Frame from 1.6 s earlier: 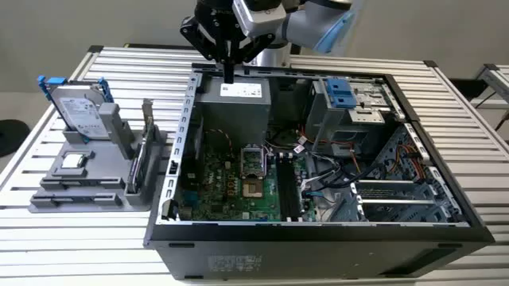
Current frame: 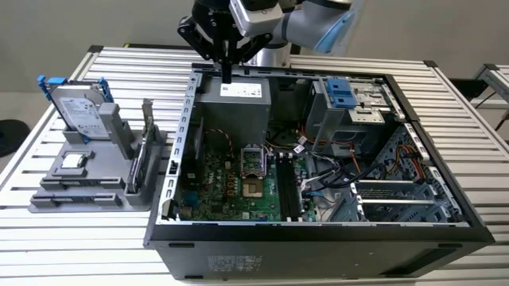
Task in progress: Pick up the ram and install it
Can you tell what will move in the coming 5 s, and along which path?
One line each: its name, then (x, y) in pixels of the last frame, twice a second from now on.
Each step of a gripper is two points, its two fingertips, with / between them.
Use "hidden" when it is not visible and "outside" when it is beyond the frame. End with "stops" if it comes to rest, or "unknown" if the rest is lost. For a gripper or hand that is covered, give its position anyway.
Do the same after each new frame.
gripper: (227, 80)/(227, 80) (223, 80)/(223, 80) (220, 80)/(220, 80) (216, 80)/(216, 80) (212, 80)/(212, 80) (209, 79)/(209, 79) (204, 79)/(204, 79) (200, 79)/(200, 79) (195, 79)/(195, 79) (190, 79)/(190, 79) (185, 79)/(185, 79)

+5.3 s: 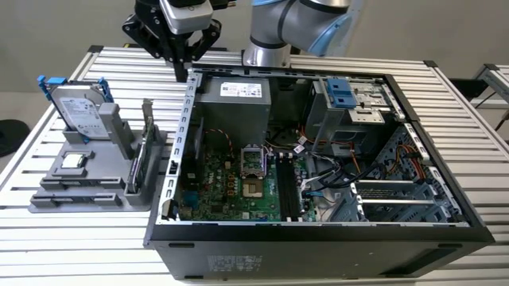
gripper: (182, 79)/(182, 79) (177, 78)/(177, 78) (171, 78)/(171, 78) (165, 78)/(165, 78) (160, 78)/(160, 78) (155, 78)/(155, 78) (150, 78)/(150, 78) (145, 78)/(145, 78) (139, 77)/(139, 77) (133, 77)/(133, 77) (128, 77)/(128, 77)

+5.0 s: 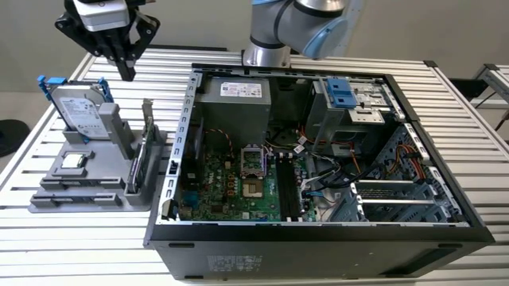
gripper: (128, 77)/(128, 77) (122, 77)/(122, 77) (116, 77)/(116, 77) (111, 77)/(111, 77) (105, 76)/(105, 76) (100, 76)/(100, 76) (94, 76)/(94, 76) (89, 76)/(89, 76) (83, 76)/(83, 76) (78, 76)/(78, 76) (72, 76)/(72, 76)

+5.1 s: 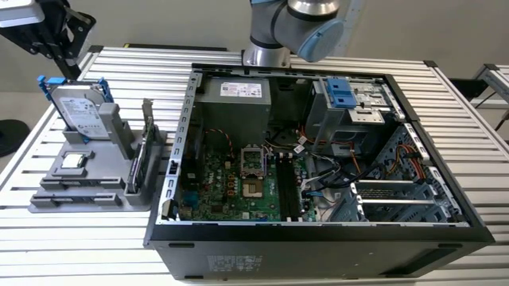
gripper: (71, 76)/(71, 76) (66, 75)/(66, 75) (61, 75)/(61, 75) (56, 75)/(56, 75) (51, 75)/(51, 75) (48, 75)/(48, 75) (47, 75)/(47, 75) (47, 77)/(47, 77) (45, 78)/(45, 78) (44, 80)/(44, 80) (42, 83)/(42, 83)

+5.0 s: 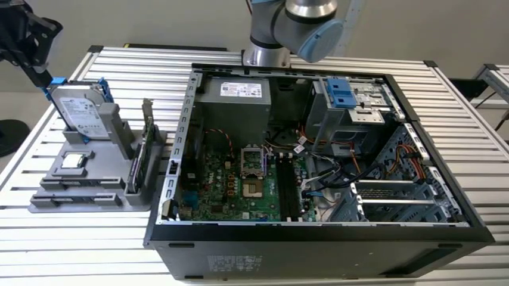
gripper: (42, 83)/(42, 83) (39, 86)/(39, 86) (37, 90)/(37, 90) (34, 94)/(34, 94) (32, 96)/(32, 96) (30, 99)/(30, 99) (27, 102)/(27, 102) (25, 104)/(25, 104) (23, 108)/(23, 108) (21, 110)/(21, 110) (20, 111)/(20, 111)

